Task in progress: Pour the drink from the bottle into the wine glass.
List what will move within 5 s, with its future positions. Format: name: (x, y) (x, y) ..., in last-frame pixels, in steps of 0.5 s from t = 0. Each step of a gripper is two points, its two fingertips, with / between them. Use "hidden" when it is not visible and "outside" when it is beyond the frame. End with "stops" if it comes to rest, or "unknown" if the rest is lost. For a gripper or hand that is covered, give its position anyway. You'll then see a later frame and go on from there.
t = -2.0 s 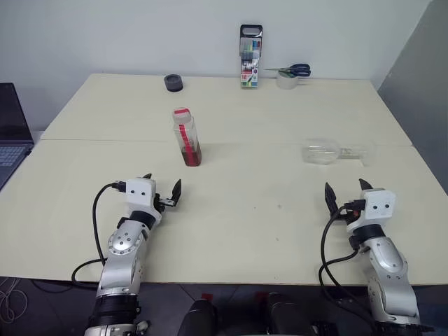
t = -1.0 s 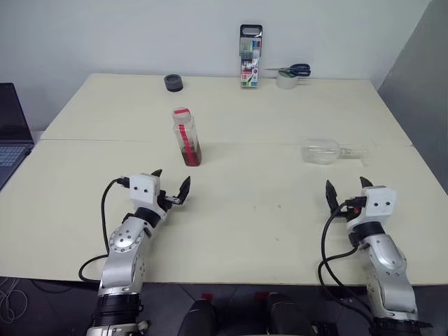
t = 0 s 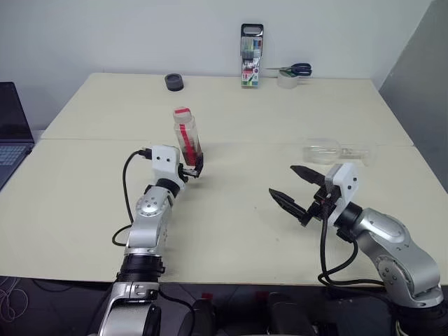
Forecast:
clear bottle with red tape and dark drink: (188, 139) (188, 139) (188, 139) (188, 139) (198, 143) (233, 157) (244, 170) (251, 177) (252, 177) (259, 175) (257, 163)
bottle cap with red stripe: (182, 114) (182, 114) (182, 114) (183, 114) (194, 117) (229, 131) (246, 147) (255, 156) (257, 156) (262, 154) (259, 139)
left gripper: (175, 148)/(202, 153) (174, 138)/(204, 141) (174, 128)/(205, 130) (175, 122)/(205, 124) (190, 125)/(209, 128) (233, 139)/(248, 147) (251, 157)/(262, 167) (262, 167)/(269, 179) (263, 167)/(271, 179) (270, 164)/(277, 177) (267, 152)/(275, 163)
right gripper: (269, 188)/(290, 167) (267, 187)/(288, 164) (266, 188)/(286, 163) (266, 188)/(285, 164) (266, 186)/(286, 161) (265, 177)/(289, 153) (247, 165)/(274, 143) (237, 156)/(262, 138) (243, 154)/(255, 142) (250, 162)/(257, 142) (248, 151)/(270, 131)

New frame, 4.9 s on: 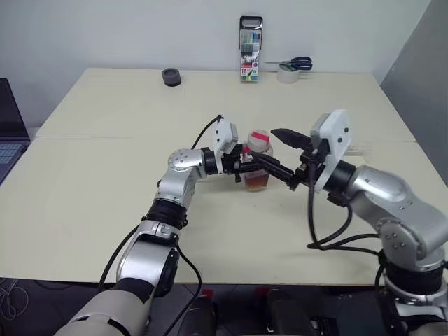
right gripper: (249, 152)/(271, 131) (245, 146)/(265, 129) (242, 139)/(259, 127) (247, 151)/(264, 128) (241, 145)/(269, 126) (241, 137)/(264, 126) (241, 137)/(260, 125) (238, 147)/(259, 123) (240, 145)/(263, 119) (250, 150)/(275, 125) (250, 156)/(273, 128)

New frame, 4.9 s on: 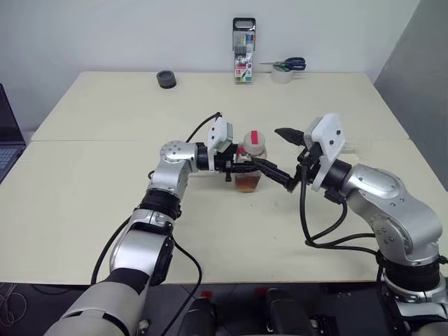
right gripper: (251, 158)/(274, 130) (243, 146)/(269, 120) (249, 151)/(273, 124) (246, 152)/(269, 122) (241, 143)/(266, 116) (242, 142)/(269, 117) (245, 144)/(271, 119) (247, 146)/(272, 121) (249, 148)/(274, 123) (248, 148)/(272, 122) (247, 147)/(271, 121)

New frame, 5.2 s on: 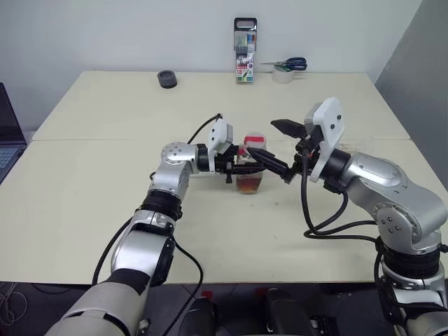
clear bottle with red tape and dark drink: (251, 166) (251, 167) (251, 168) (246, 169) (218, 159) (181, 147) (160, 142) (150, 143) stops
bottle cap with red stripe: (255, 141) (265, 135) (276, 129) (311, 134) (336, 191) hidden hidden hidden hidden (338, 203) (337, 203)
left gripper: (261, 155)/(268, 167) (262, 156)/(269, 168) (262, 157)/(269, 169) (258, 158)/(265, 169) (227, 145)/(237, 156) (180, 131)/(196, 137) (153, 127)/(175, 131) (141, 133)/(170, 137) (143, 153)/(172, 159) (155, 175)/(181, 187) (224, 174)/(236, 200)
right gripper: (247, 148)/(270, 123) (257, 141)/(277, 119) (266, 133)/(284, 116) (300, 134)/(316, 125) (317, 194)/(341, 181) (267, 189)/(289, 165) (239, 175)/(259, 148) (229, 172)/(249, 145) (239, 186)/(258, 160) (277, 189)/(295, 166) (354, 163)/(362, 145)

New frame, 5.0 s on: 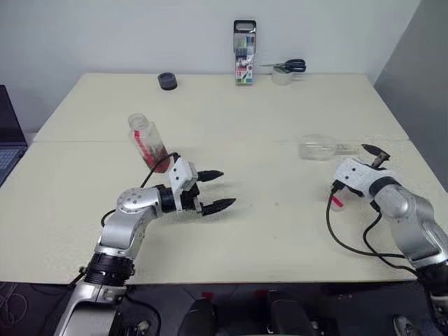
clear bottle with red tape and dark drink: (148, 144) (147, 144) (146, 145) (140, 147) (146, 145) stops
clear wine glass: (332, 148) (331, 148) (330, 147) (312, 141) (263, 129) (267, 145) (239, 133) (233, 143) (232, 143) stops
left gripper: (224, 174)/(236, 200) (234, 175)/(243, 202) (238, 175)/(245, 203) (233, 181)/(243, 207) (205, 191)/(218, 214) (198, 186)/(214, 209) (179, 175)/(197, 196) (175, 165)/(193, 187) (175, 153)/(194, 176) (181, 142)/(201, 166) (188, 138)/(208, 163)
right gripper: (354, 163)/(362, 145) (345, 157)/(349, 137) (341, 150)/(342, 137) (321, 146)/(325, 137) (258, 144)/(266, 141) (260, 156)/(268, 154) (232, 146)/(240, 144) (228, 155)/(237, 153) (227, 156)/(237, 152) (225, 159)/(240, 150) (220, 162)/(242, 149)

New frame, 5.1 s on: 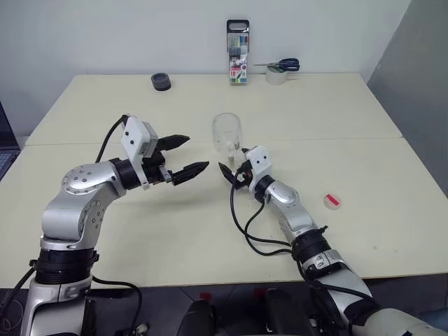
clear bottle with red tape and dark drink: (143, 146) (143, 146) (145, 145) (151, 143) (151, 143) (151, 143) (152, 143) (152, 143) (177, 120) (195, 100) (202, 100)
clear wine glass: (229, 145) (231, 144) (233, 143) (239, 143) stops
left gripper: (190, 138)/(209, 162) (191, 139)/(210, 163) (175, 165)/(197, 182) (136, 179)/(165, 187) (133, 163)/(160, 172) (137, 154)/(165, 165) (140, 143)/(165, 151) (143, 133)/(165, 138) (169, 114)/(188, 118) (198, 88)/(214, 103) (214, 82)/(217, 104)
right gripper: (218, 162)/(242, 148) (219, 165)/(242, 151) (235, 186)/(255, 168) (229, 206)/(245, 179) (224, 202)/(240, 173) (221, 202)/(237, 172) (218, 197)/(233, 166) (214, 192)/(229, 160) (231, 179)/(249, 150) (252, 158)/(274, 136) (260, 156)/(281, 132)

